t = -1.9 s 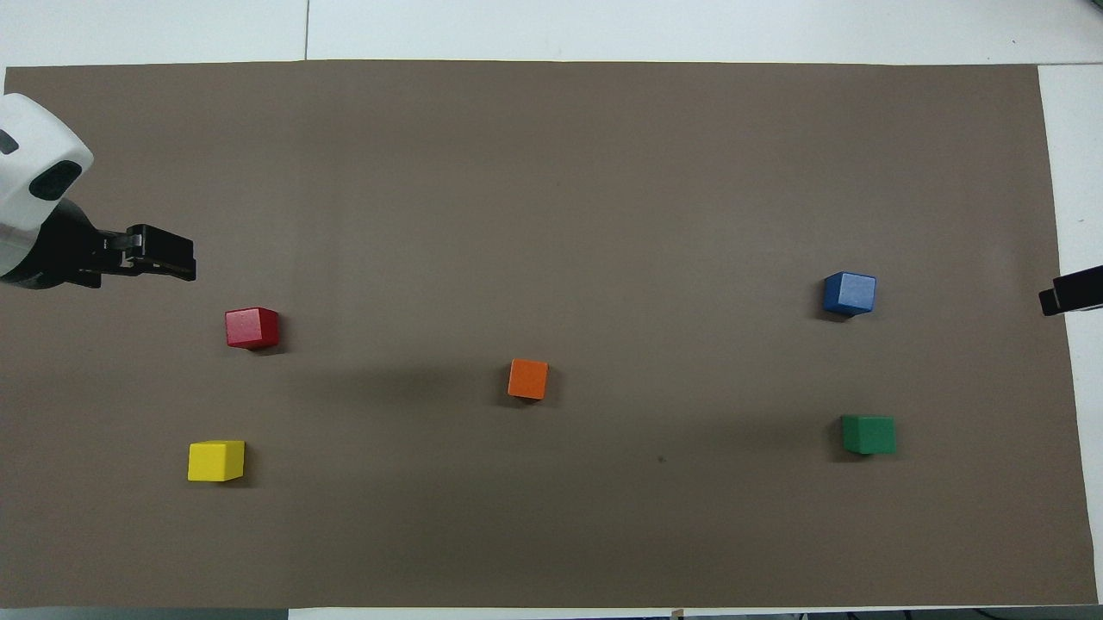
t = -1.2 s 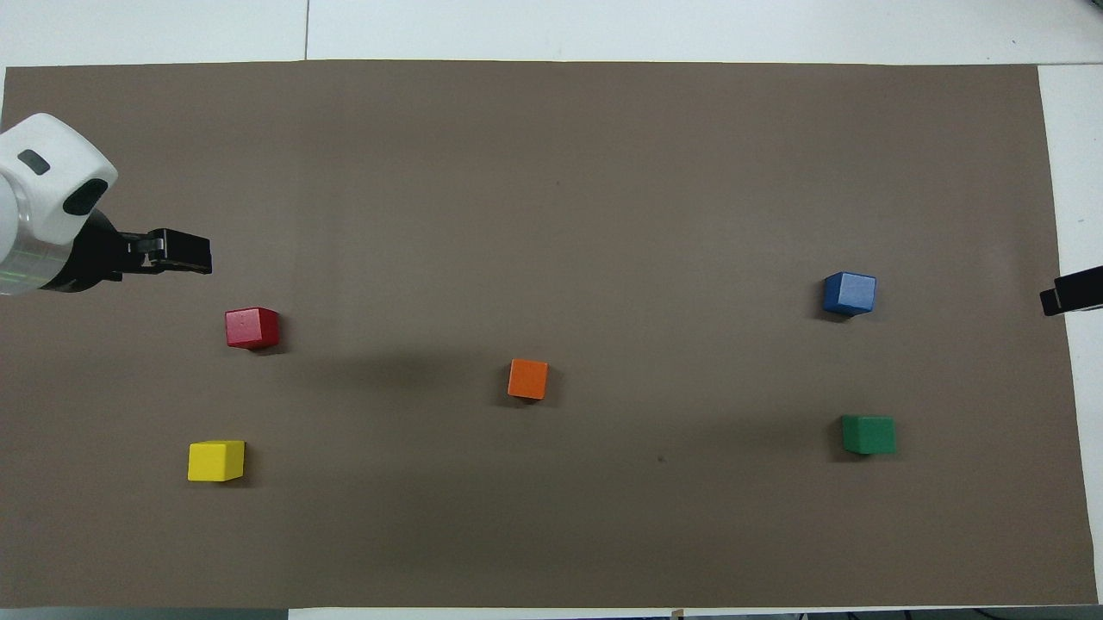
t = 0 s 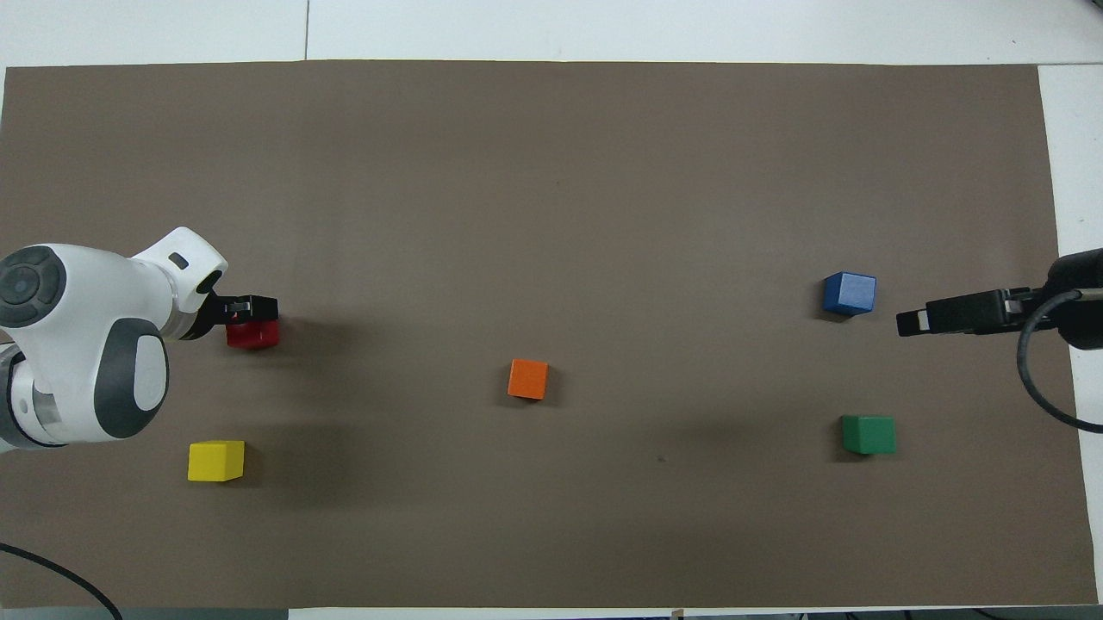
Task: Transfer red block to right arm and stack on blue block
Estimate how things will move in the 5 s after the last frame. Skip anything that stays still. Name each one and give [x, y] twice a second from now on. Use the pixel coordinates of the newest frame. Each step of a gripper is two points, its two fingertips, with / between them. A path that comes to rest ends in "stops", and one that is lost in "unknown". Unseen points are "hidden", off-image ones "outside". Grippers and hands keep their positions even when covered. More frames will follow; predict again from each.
red block: [252, 327] [254, 327] [286, 319] [385, 323] [523, 367] [612, 424] [622, 443] [616, 446] [611, 447] [608, 445] [603, 429]
robot's left gripper: [268, 311]/[206, 316] [274, 329]/[239, 335] [309, 308]/[272, 322] [402, 294]/[381, 338] [540, 338]/[533, 392] [636, 401]/[635, 455] [632, 416]/[632, 467] [629, 419]/[628, 470] [623, 420]/[621, 470] [616, 402]/[615, 486] [562, 359]/[566, 445]
robot's right gripper: [959, 322]/[899, 324] [869, 325]/[854, 330] [796, 355]/[816, 364] [730, 391]/[777, 409] [670, 416]/[734, 439] [614, 430]/[680, 448] [605, 425]/[671, 444] [585, 431]/[647, 450] [582, 435]/[620, 447] [580, 431]/[616, 443] [579, 425]/[614, 438]

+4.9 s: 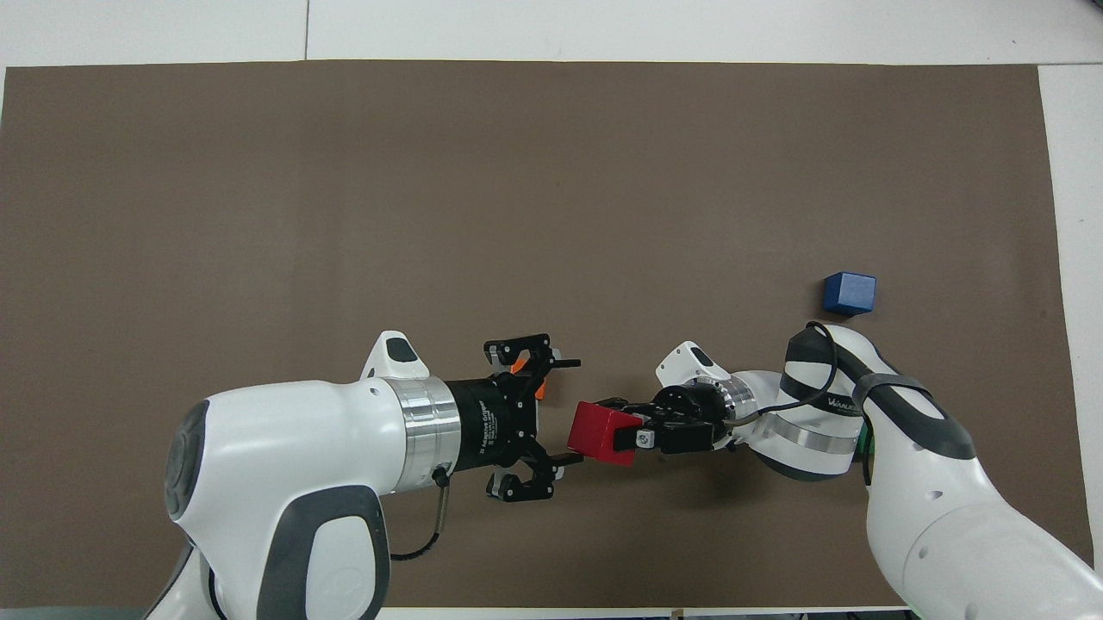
red block: [603, 431] [602, 419] [598, 384] [621, 339] [693, 339] [812, 342] [890, 324] [906, 302] [903, 280] [890, 273] [875, 274]
robot's left gripper: [575, 364]/[579, 450] [474, 357]/[460, 437] [327, 340]/[288, 406] [236, 289]/[164, 335] [238, 287]/[159, 318] [237, 281]/[157, 308] [245, 279]/[163, 296] [246, 279]/[163, 295] [242, 272]/[158, 285] stops
robot's right gripper: [580, 427]/[615, 439] [577, 417]/[612, 429] [576, 381]/[604, 390] [600, 335]/[611, 340] [689, 337]/[678, 343] [824, 342]/[800, 352] [904, 321]/[869, 329] [914, 300]/[875, 300] [918, 281]/[878, 283] [895, 269]/[858, 272] [888, 273]/[851, 275]

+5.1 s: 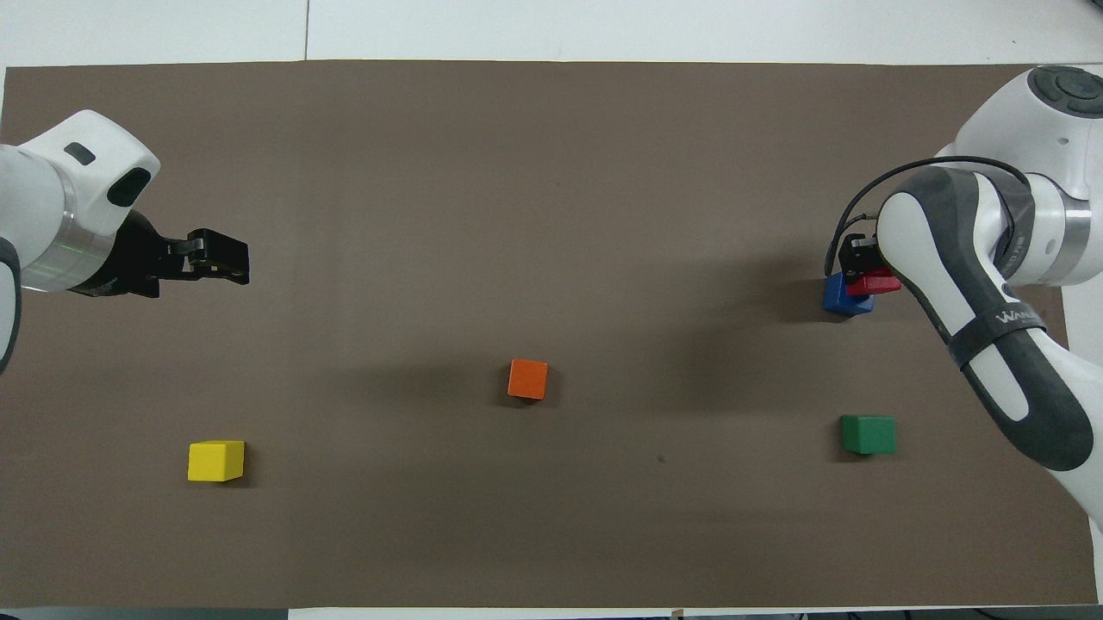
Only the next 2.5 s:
robot's right gripper: [886, 273]/[849, 275] [880, 278]/[844, 280] [880, 280]/[840, 281] [899, 271]/[835, 272] [966, 212]/[892, 217] [1058, 236]/[972, 249]

